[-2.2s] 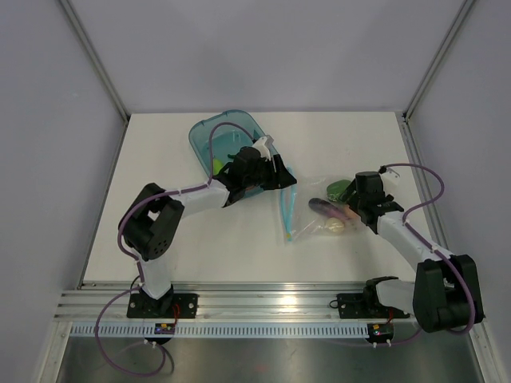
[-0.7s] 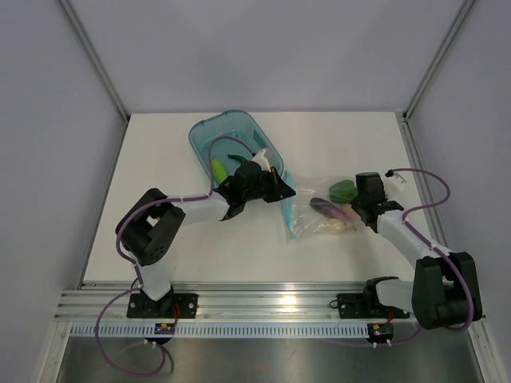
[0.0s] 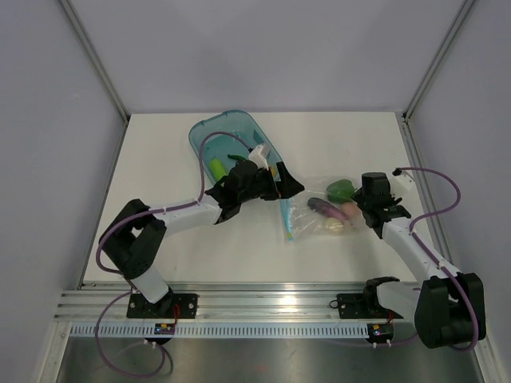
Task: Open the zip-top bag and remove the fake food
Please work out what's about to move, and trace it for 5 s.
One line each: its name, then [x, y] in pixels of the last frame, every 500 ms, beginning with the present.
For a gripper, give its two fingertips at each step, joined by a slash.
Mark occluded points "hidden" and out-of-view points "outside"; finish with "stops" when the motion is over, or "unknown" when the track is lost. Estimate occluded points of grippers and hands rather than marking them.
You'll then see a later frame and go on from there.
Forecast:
clear zip-top bag with blue seal: [321, 206] [321, 206] [321, 206] [321, 206] [323, 206] [324, 207] [324, 208] [324, 209] [326, 209] [330, 210] [332, 209]
white toy garlic: [335, 225] [335, 225] [335, 225] [335, 225] [335, 225] [338, 226] [338, 227] [335, 226] [335, 225] [341, 223] [344, 220]
robot's left gripper: [283, 188]/[303, 187] [252, 194]/[274, 194] [262, 206]/[275, 206] [280, 204]/[287, 205] [286, 203]/[296, 204] [289, 207]/[303, 209] [297, 207]/[313, 213] [299, 208]/[316, 215] [304, 210]/[319, 221] [315, 216]/[327, 231] [318, 219]/[325, 227]
robot's right gripper: [361, 194]/[373, 205] [361, 193]/[374, 205] [361, 193]/[374, 205] [361, 193]/[374, 205] [358, 191]/[371, 203] [343, 189]/[358, 202] [330, 196]/[342, 208] [324, 197]/[336, 207] [321, 198]/[330, 206] [323, 201]/[323, 201] [325, 200]/[325, 200]

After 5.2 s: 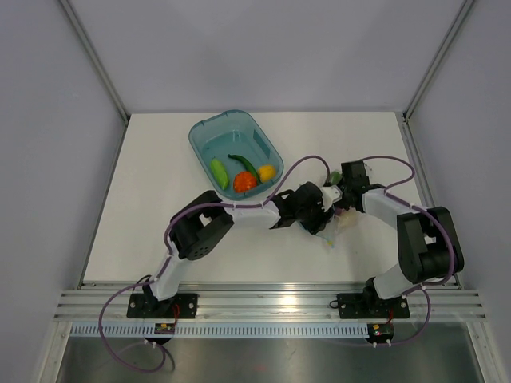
purple toy eggplant: [327, 212] [319, 209] [301, 198] [288, 187] [262, 167] [239, 151] [235, 159] stops
white toy garlic: [346, 219] [353, 221] [355, 224] [355, 224] [355, 224] [355, 224] [355, 224] [355, 224] [354, 224] [353, 224] [348, 222]
green toy bell pepper: [338, 183] [351, 191] hidden hidden hidden hidden hidden hidden [357, 194] [355, 194] [346, 193]
robot's left gripper: [316, 219]/[323, 227] [300, 217]/[309, 226] [285, 211]/[295, 219] [274, 201]/[284, 209] [245, 185]/[257, 188] [230, 170]/[241, 170] [225, 177]/[244, 175] [215, 175]/[240, 171] [232, 179]/[255, 178] [278, 202]/[298, 208] [293, 208]/[309, 216]
robot's right gripper: [329, 199]/[329, 199] [347, 200]/[347, 200] [350, 201]/[350, 201] [351, 201]/[351, 201] [351, 201]/[351, 201] [351, 201]/[351, 201] [351, 200]/[351, 200] [352, 199]/[352, 199] [353, 198]/[353, 198] [353, 198]/[353, 198] [345, 196]/[345, 196]

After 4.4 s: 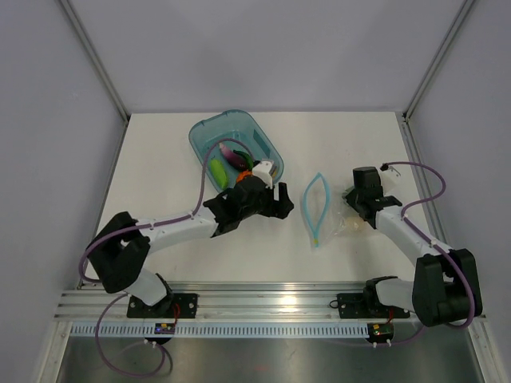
clear zip-top bag with blue seal: [340, 210] [337, 210] [333, 210] [330, 211] [330, 210] [328, 209] [322, 206] [317, 205] [316, 206] [314, 206] [312, 205]
white toy garlic: [354, 224] [348, 222] [344, 219] [341, 217] [344, 217] [341, 219] [332, 220] [328, 219] [326, 219] [322, 219] [319, 219]
green toy bell pepper: [356, 194] [347, 193] [340, 192] [335, 191] [336, 190] [335, 189] [328, 186] [319, 183] [319, 183] [317, 184] [314, 184]
peach-colored toy egg: hidden [359, 215] hidden hidden [354, 212] [349, 211] [339, 204] [334, 194] [335, 195] [329, 195] [326, 195]
robot's left gripper: [273, 200]/[293, 205] [291, 207]/[307, 215] [301, 212]/[316, 220] [301, 213]/[317, 221] [299, 216]/[315, 224] [302, 211]/[318, 219] [306, 211]/[322, 219] [306, 215]/[322, 222] [305, 216]/[320, 224] [307, 217]/[322, 225] [303, 214]/[320, 222]
robot's right gripper: [353, 198]/[353, 198] [346, 196]/[346, 196] [339, 194]/[339, 194] [331, 192]/[339, 198] [346, 192]/[355, 198] [346, 204]/[354, 210] [329, 202]/[335, 207] [329, 194]/[338, 201] [332, 205]/[339, 211] [319, 210]/[326, 215] [315, 211]/[319, 214]

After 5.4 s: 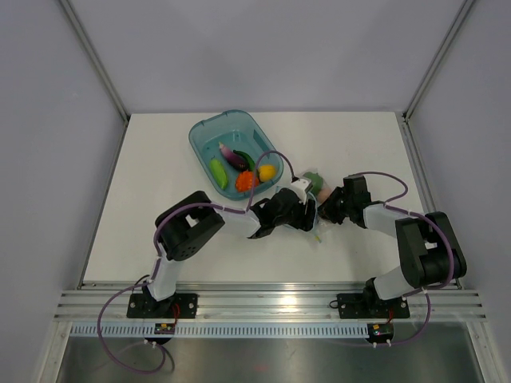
green toy bell pepper: [312, 184] [314, 183] [316, 182] [318, 183] [318, 183] [318, 183] [318, 183] [318, 183] [321, 183] [326, 183] [326, 182]
peach-colored toy egg: [324, 195] [327, 194] [332, 194] [335, 195] stops
robot's left gripper: [306, 215]/[318, 221] [308, 216]/[319, 221] [299, 214]/[311, 218] [259, 184]/[271, 185] [235, 175]/[247, 173] [227, 174]/[251, 171] [256, 186]/[279, 183] [281, 193]/[303, 189] [294, 191]/[310, 189] [299, 187]/[300, 187] [283, 181]/[283, 181]
robot's right gripper: [314, 211]/[317, 214] [326, 209]/[329, 212] [333, 207]/[337, 212] [336, 209]/[341, 213] [336, 208]/[341, 213] [336, 208]/[341, 212] [341, 194]/[357, 207] [342, 199]/[361, 214] [351, 206]/[351, 206] stops

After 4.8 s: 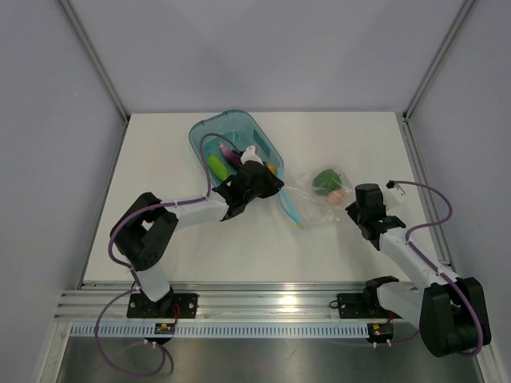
clear zip-top bag with blue seal: [315, 197] [314, 199] [318, 204] [314, 211] [312, 215] stops
green toy bell pepper: [327, 182] [325, 183] [327, 187] [323, 195] [321, 196] [320, 196] [320, 196] [321, 196] [321, 196] [318, 195] [316, 195]
peach-colored toy egg: [336, 197] [334, 199] [336, 204] [332, 212] [331, 213] [331, 213] [331, 213] [332, 213] [333, 212] [330, 211] [328, 211]
robot's left gripper: [282, 183]/[282, 183] [287, 178]/[287, 178] [298, 186]/[298, 186] [297, 190]/[298, 190] [278, 191]/[298, 193] [249, 209]/[260, 208] [258, 217]/[267, 214] [269, 222]/[277, 218] [278, 217]/[288, 212] [282, 217]/[294, 211] [295, 219]/[306, 214]
robot's right gripper: [353, 208]/[353, 208] [352, 203]/[359, 211] [344, 193]/[364, 208] [344, 193]/[364, 207] [344, 192]/[364, 206] [344, 192]/[363, 206] [343, 192]/[363, 206] [343, 192]/[362, 206] [342, 192]/[361, 206] [334, 197]/[352, 209] [327, 198]/[342, 208]

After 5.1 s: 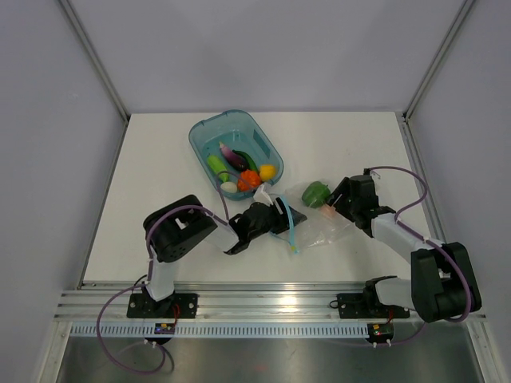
green toy bell pepper: [315, 195] [314, 194] [314, 194] [315, 194] [315, 194] [314, 194] [310, 193] stops
peach-colored toy egg: [327, 211] [323, 210] [316, 212] [315, 213] [315, 213] [314, 215] [309, 218] [307, 221] [308, 223] stops
robot's left gripper: [296, 221]/[306, 216] [299, 221]/[308, 216] [298, 222]/[307, 218] [298, 222]/[306, 218] [298, 222]/[306, 218] [299, 222]/[309, 218] [300, 220]/[311, 215] [301, 219]/[311, 214] [304, 218]/[315, 212] stops
robot's right gripper: [327, 199]/[340, 208] [329, 202]/[332, 204] [326, 205]/[326, 205] [328, 203]/[333, 206] [329, 195]/[338, 201] [322, 204]/[329, 208] [313, 205]/[320, 209] [309, 206]/[314, 208] [306, 205]/[309, 207] [309, 208]/[309, 208] [311, 207]/[311, 207]

